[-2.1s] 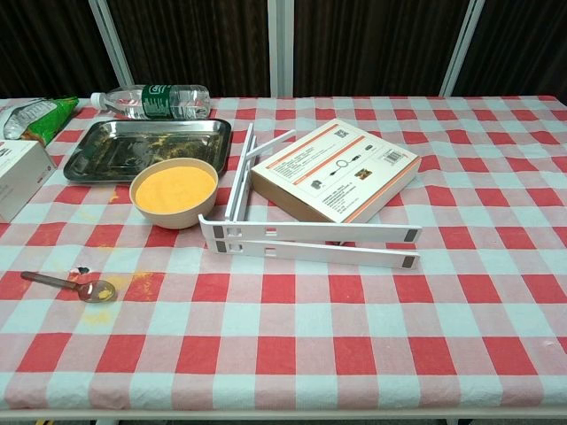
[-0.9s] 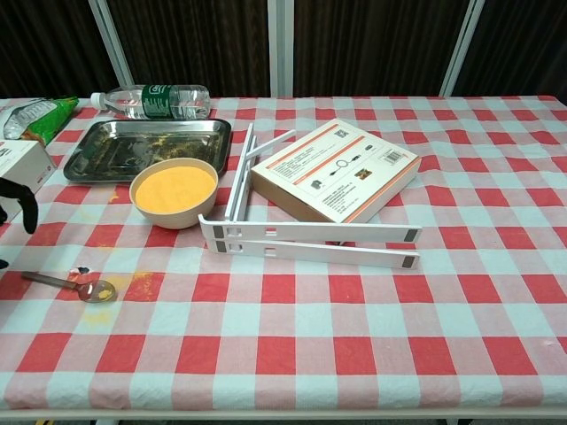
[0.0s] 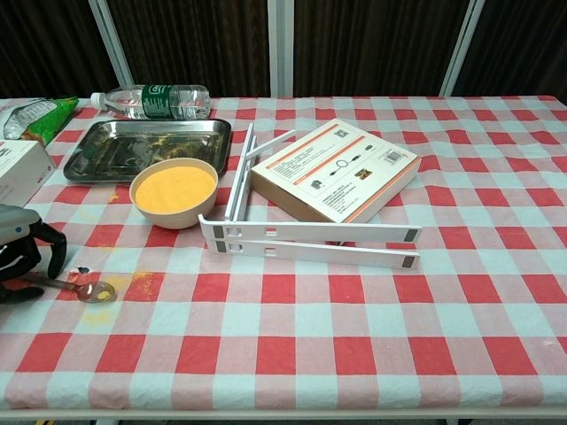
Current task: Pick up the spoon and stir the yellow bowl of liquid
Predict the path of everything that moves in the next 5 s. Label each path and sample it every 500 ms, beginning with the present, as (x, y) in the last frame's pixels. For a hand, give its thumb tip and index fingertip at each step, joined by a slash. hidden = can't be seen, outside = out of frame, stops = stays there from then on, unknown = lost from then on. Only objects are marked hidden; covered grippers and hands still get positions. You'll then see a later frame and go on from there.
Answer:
translucent brown plastic spoon: (74, 288) (78, 243) (85, 176) (131, 166) (146, 173) (148, 178) (146, 180) (139, 176) (139, 168) (153, 165) (159, 173)
five-fingered robot hand: (42, 291)/(52, 276) (50, 244)/(57, 233) (59, 175)/(66, 166) (104, 163)/(110, 154) (116, 172)/(124, 161) (118, 178)/(127, 165) (117, 179)/(122, 170) (110, 168)/(115, 160) (109, 152)/(114, 146) (124, 147)/(130, 140) (133, 161)/(141, 152)

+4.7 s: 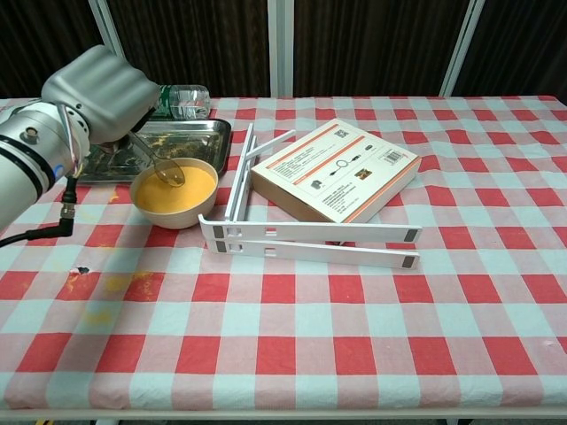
translucent brown plastic spoon: (155, 158) (161, 181) (162, 182) (157, 174) (156, 172) (158, 174) (165, 182) (157, 169) (150, 150) (152, 135) (155, 144)
five-fingered robot hand: (127, 141)/(133, 133) (136, 172)/(145, 162) (141, 172)/(148, 164) (128, 162)/(133, 155) (130, 160)/(136, 152) (133, 161)/(141, 152) (142, 173)/(149, 164) (130, 158)/(136, 151) (121, 133)/(127, 125) (127, 115)/(135, 105) (129, 125)/(137, 115)

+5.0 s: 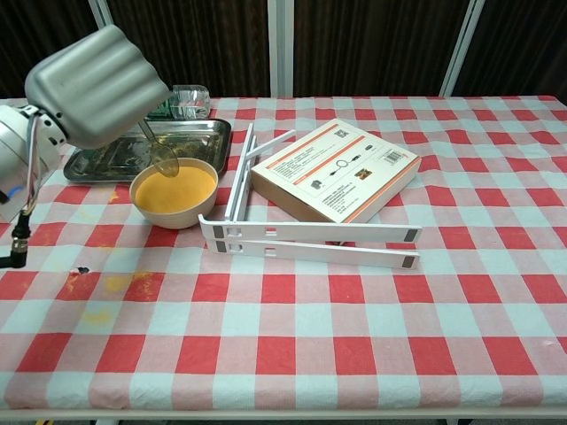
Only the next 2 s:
translucent brown plastic spoon: (155, 144) (154, 141) (149, 134) (136, 130) (124, 136)
five-fingered robot hand: (129, 125)/(137, 115) (125, 120)/(133, 111) (120, 115)/(126, 106) (108, 120)/(112, 112) (98, 134)/(101, 126)

